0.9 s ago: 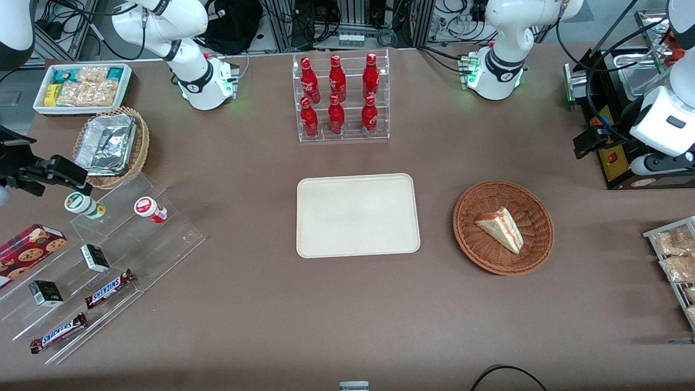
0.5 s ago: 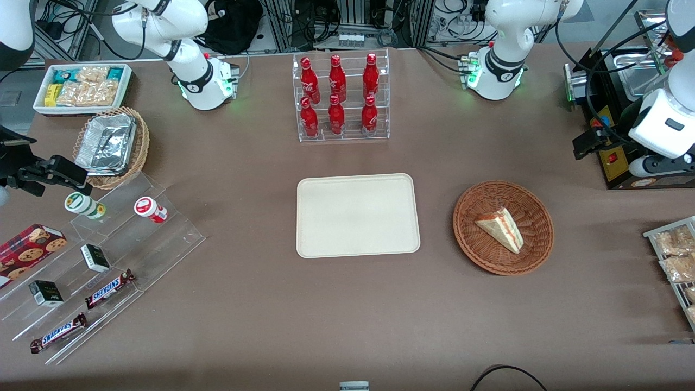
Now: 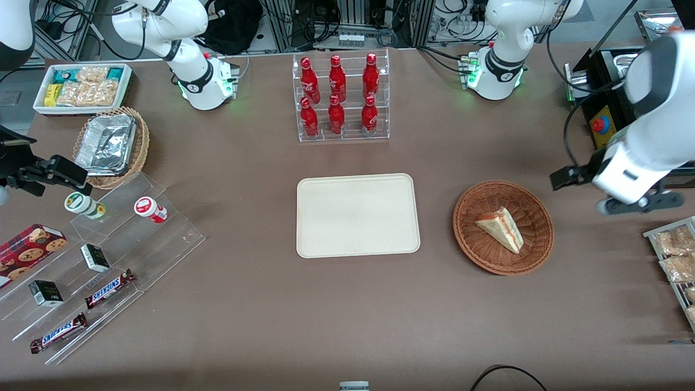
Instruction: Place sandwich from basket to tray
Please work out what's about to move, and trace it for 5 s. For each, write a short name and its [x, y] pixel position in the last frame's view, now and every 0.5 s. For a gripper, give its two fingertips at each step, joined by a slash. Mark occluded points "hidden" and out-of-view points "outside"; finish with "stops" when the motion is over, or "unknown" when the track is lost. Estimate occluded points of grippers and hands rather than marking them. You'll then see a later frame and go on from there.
triangular sandwich: [502, 229] [502, 229] [502, 229] [502, 229] [502, 229] [495, 228] [470, 223] [446, 218] [408, 213] [373, 210] [363, 209]
gripper: [554, 188]/[594, 182] [524, 217]/[553, 203] [507, 221]/[527, 200] [491, 228]/[509, 206] [490, 228]/[506, 208] [503, 228]/[510, 220] [514, 217]/[517, 214] [459, 205]/[464, 202] [394, 190]/[399, 188] [367, 197]/[372, 196] [360, 196]/[365, 196]

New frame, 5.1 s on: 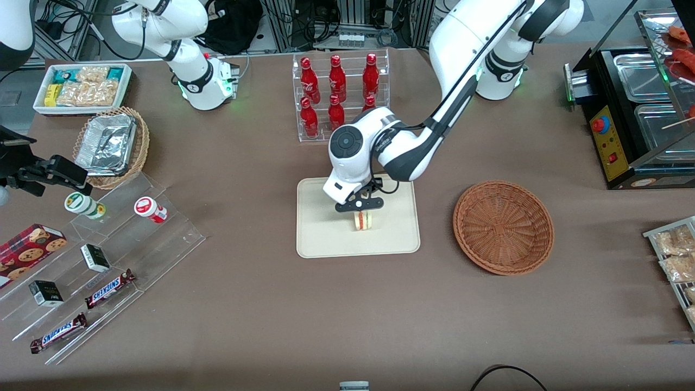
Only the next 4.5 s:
gripper: [359, 196]/[364, 195] [353, 197]/[362, 196] [345, 200]/[374, 194] [396, 182]/[428, 164] [440, 168]/[472, 143] [512, 187]/[546, 163] [564, 173]/[604, 157] [596, 149]/[641, 142] [582, 145]/[628, 143] [588, 144]/[635, 142]

